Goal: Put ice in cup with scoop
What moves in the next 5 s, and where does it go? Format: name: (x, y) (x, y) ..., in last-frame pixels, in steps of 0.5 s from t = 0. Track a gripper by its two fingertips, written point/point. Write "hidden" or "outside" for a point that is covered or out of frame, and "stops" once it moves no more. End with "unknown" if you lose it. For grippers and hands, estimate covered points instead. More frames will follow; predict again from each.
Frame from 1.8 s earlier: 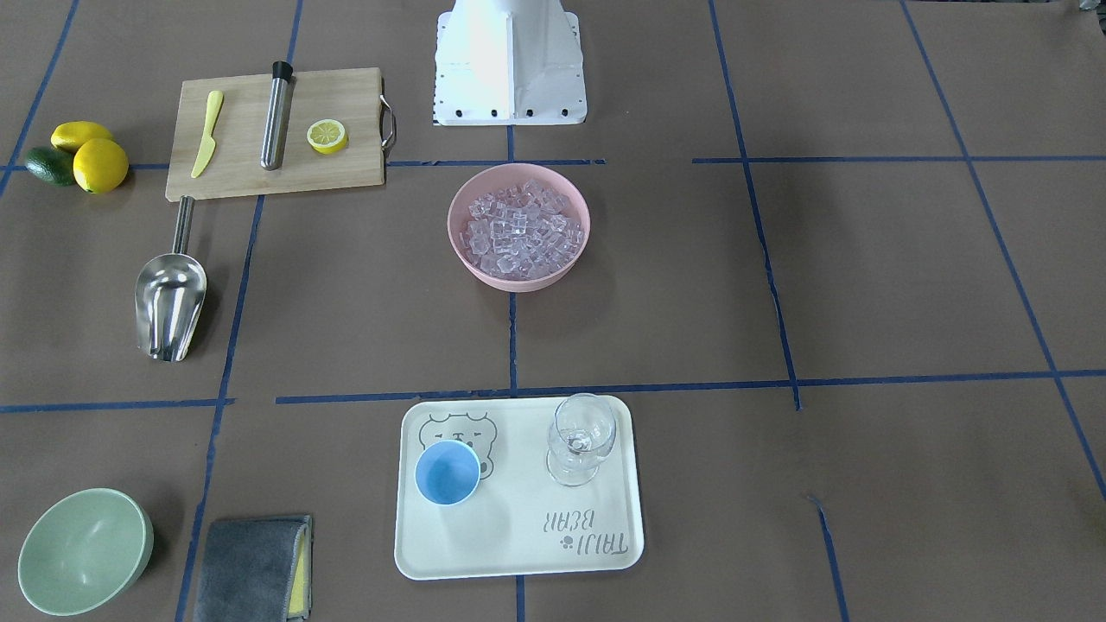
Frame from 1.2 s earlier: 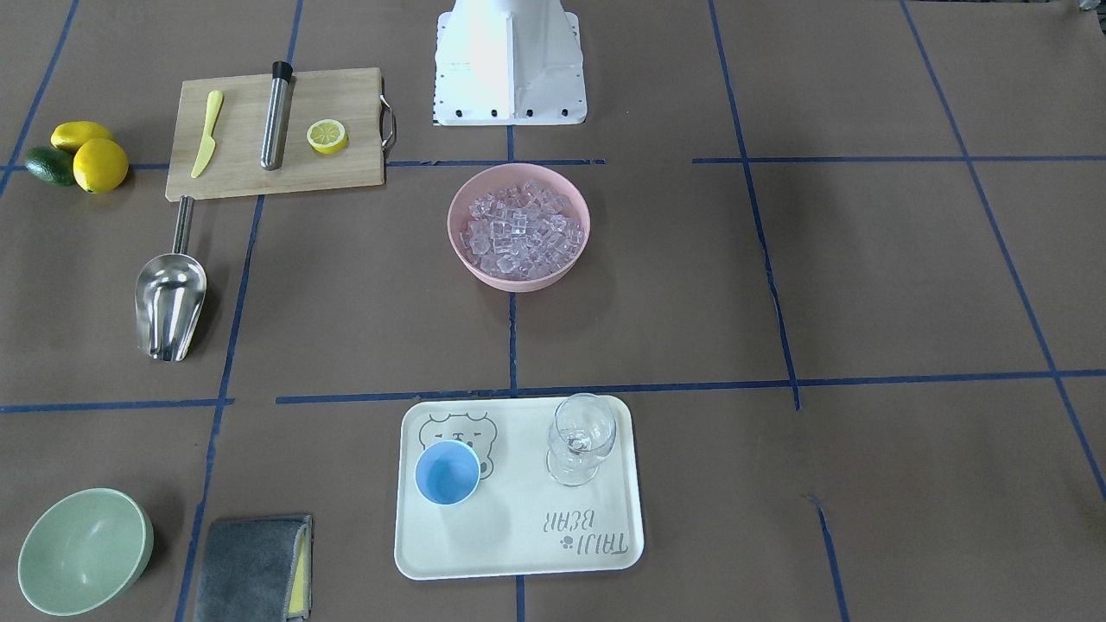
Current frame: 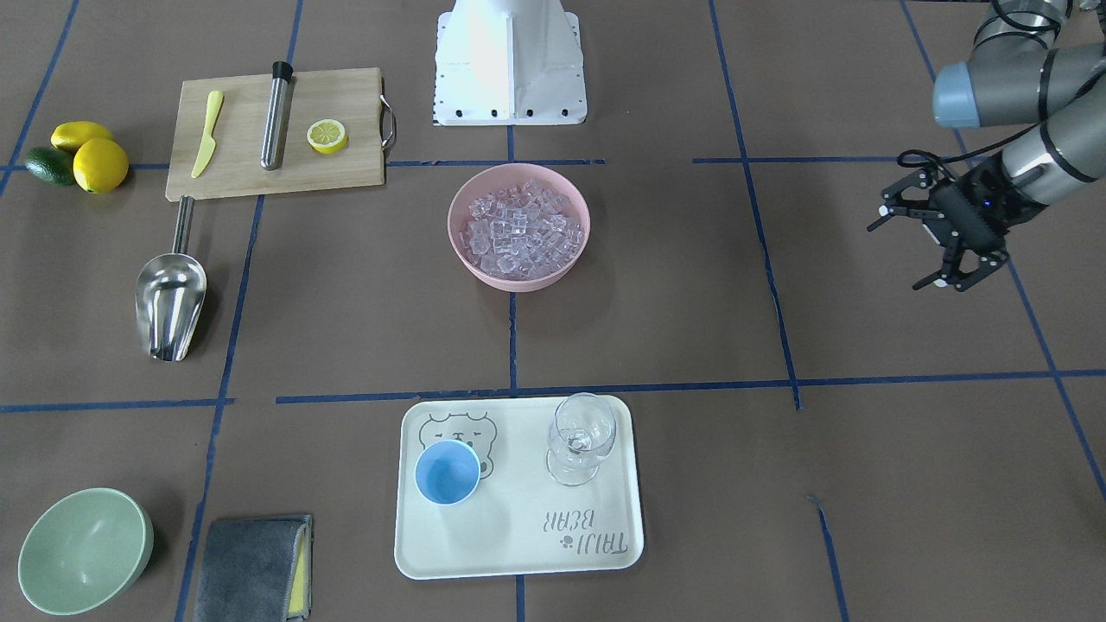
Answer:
metal scoop: (173, 292) (173, 292) (173, 292) (173, 292) (173, 292) (173, 292) (173, 292) (196, 277) (220, 260) (258, 244) (352, 227)
robot's left gripper: (916, 283)/(873, 231) (746, 282)/(729, 226) (642, 267)/(633, 214) (615, 257)/(608, 205) (620, 259)/(613, 208) (626, 268)/(618, 217) (624, 267)/(616, 216) (624, 267)/(616, 215) (622, 266)/(614, 214) (613, 264)/(605, 212) (611, 266)/(604, 213)
robot's right gripper: outside outside (56, 243)/outside (166, 205)/(99, 217) (198, 205)/(136, 207) (217, 224)/(158, 222) (220, 236)/(171, 235) (201, 236)/(186, 237) (210, 209)/(196, 211) (250, 187)/(236, 194) (329, 179)/(317, 188)

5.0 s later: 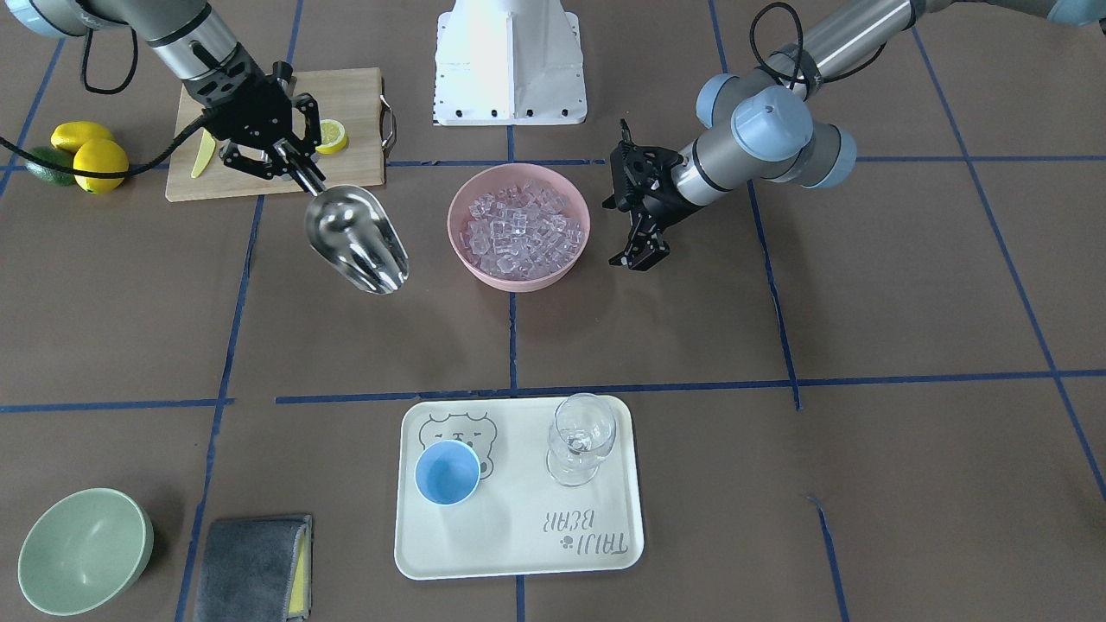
metal scoop: (347, 228) (402, 211) (437, 197) (438, 188) (439, 179) (441, 173) (448, 174) (452, 176) (452, 179) (454, 183) (461, 188)
robot's right gripper: (322, 180)/(310, 189) (373, 167)/(362, 176) (391, 146)/(380, 156) (380, 130)/(371, 140) (366, 114)/(358, 125) (376, 115)/(368, 126) (388, 114)/(381, 125) (393, 122)/(386, 134) (396, 129)/(391, 140) (402, 131)/(398, 143) (408, 137)/(404, 149)

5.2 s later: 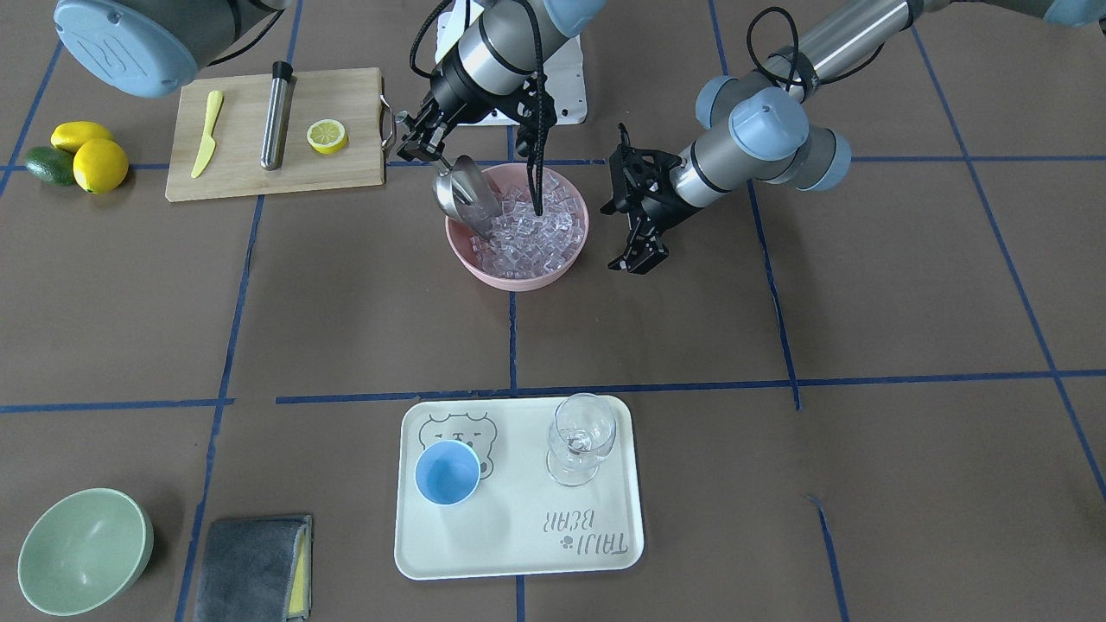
metal scoop: (465, 190) (464, 199) (464, 208) (466, 213) (470, 213) (476, 213) (484, 214) (491, 216) (485, 210) (477, 203) (471, 205)
portion of clear ice cubes: (505, 228) (504, 229) (503, 231) (505, 232) (508, 233) (512, 234) (519, 236) (526, 238) (521, 234) (514, 229) (505, 233)
robot's right gripper: (407, 144)/(403, 155) (396, 164)/(391, 175) (395, 181)/(390, 192) (394, 190)/(389, 202) (394, 185)/(389, 197) (404, 183)/(398, 194) (410, 185)/(404, 196) (421, 188)/(414, 199) (419, 181)/(411, 191) (419, 175)/(411, 185) (422, 168)/(412, 178)

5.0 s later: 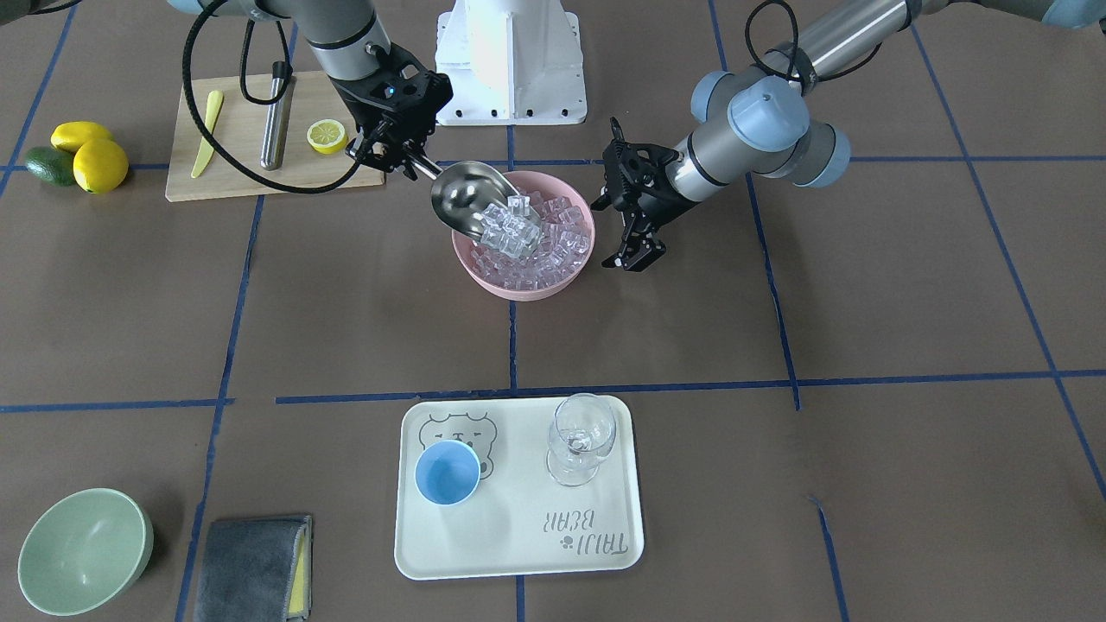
metal scoop: (475, 200) (428, 254) (411, 312) (397, 371) (399, 393) (402, 400) (401, 408) (402, 411) (401, 406) (395, 402) (382, 395)
portion of clear ice cubes: (510, 228) (456, 285) (436, 344) (418, 405) (420, 425) (423, 431) (422, 439) (430, 450) (445, 462) (449, 471) (453, 479)
robot's left gripper: (604, 268)/(593, 215) (628, 280)/(613, 227) (648, 288)/(631, 235) stops
robot's right gripper: (424, 167)/(413, 176) (392, 203)/(380, 211) (373, 271)/(358, 278) (370, 315)/(355, 322) (367, 317)/(352, 325) (353, 309)/(338, 318) (349, 317)/(333, 326) (343, 322)/(328, 332) (342, 320)/(327, 330) (333, 321)/(319, 332) (317, 304)/(302, 314)

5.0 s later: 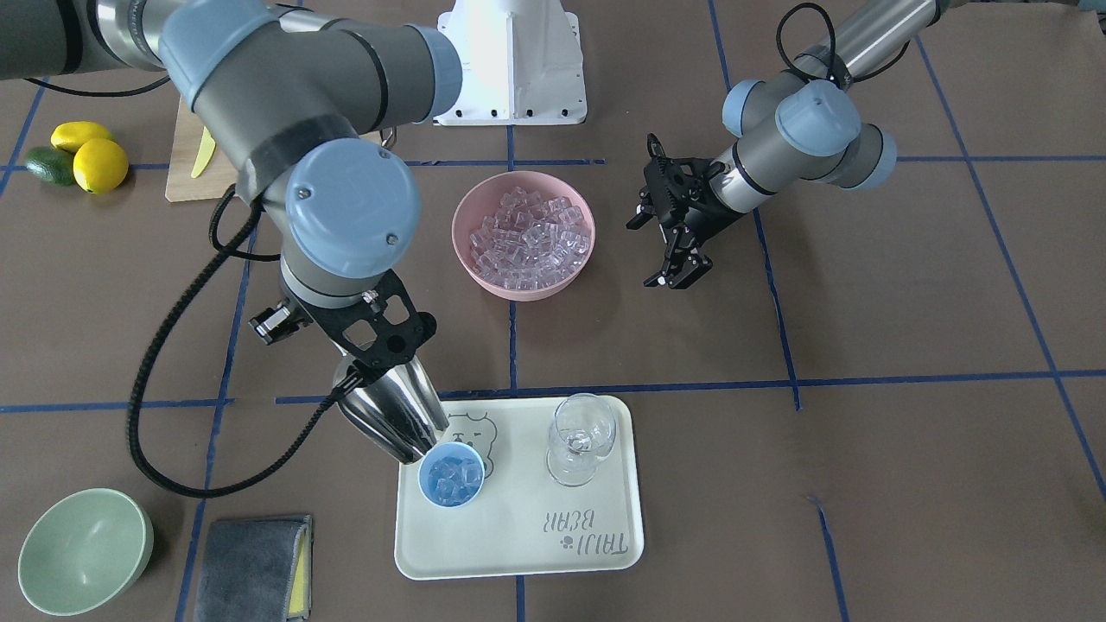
metal scoop: (389, 397) (309, 370) (229, 343) (149, 315) (164, 299) (173, 302) stops
robot's left gripper: (647, 286)/(629, 234) (664, 294)/(644, 241) (736, 328)/(704, 275) (828, 342)/(780, 296) (966, 336)/(899, 303) (1004, 329)/(934, 300) (1008, 330)/(937, 302) (1016, 332)/(944, 305) (1022, 331)/(949, 305) outside/(1052, 291) outside
robot's right gripper: (321, 306)/(306, 317) (263, 267)/(246, 273) (202, 262)/(184, 263) (181, 248)/(166, 247) (192, 232)/(177, 231) (203, 244)/(189, 244) (209, 247)/(195, 247) (217, 248)/(191, 247) (222, 235)/(158, 234) (138, 242)/(71, 237) (12, 270)/outside

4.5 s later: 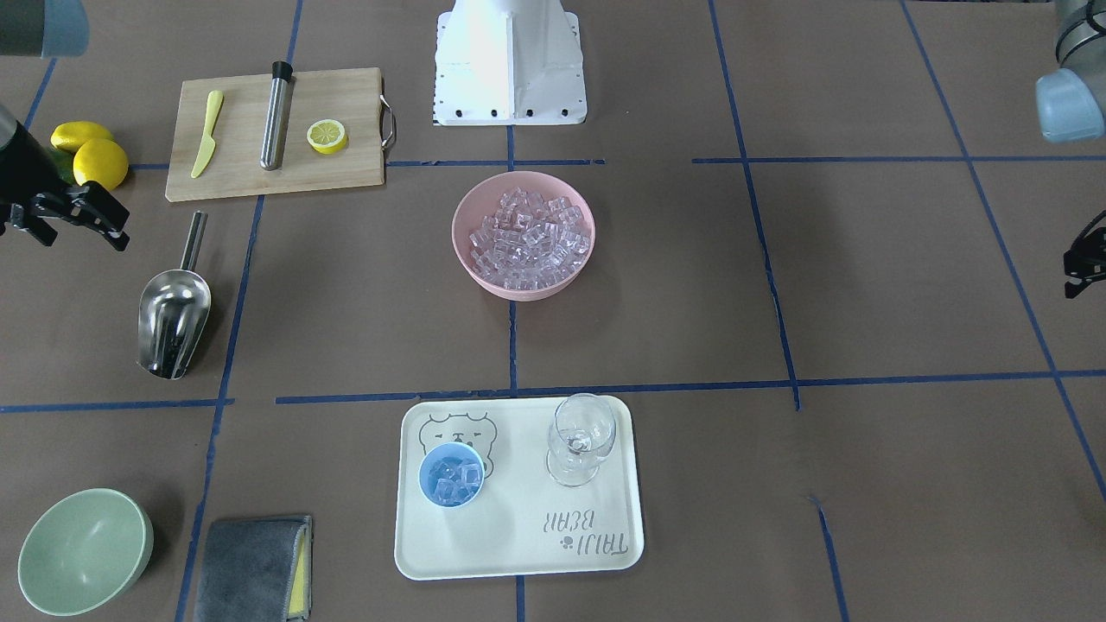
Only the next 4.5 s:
robot's left gripper: outside/(1063, 289) outside outside stops
robot's right gripper: (127, 245)/(60, 240) outside outside outside outside outside stops

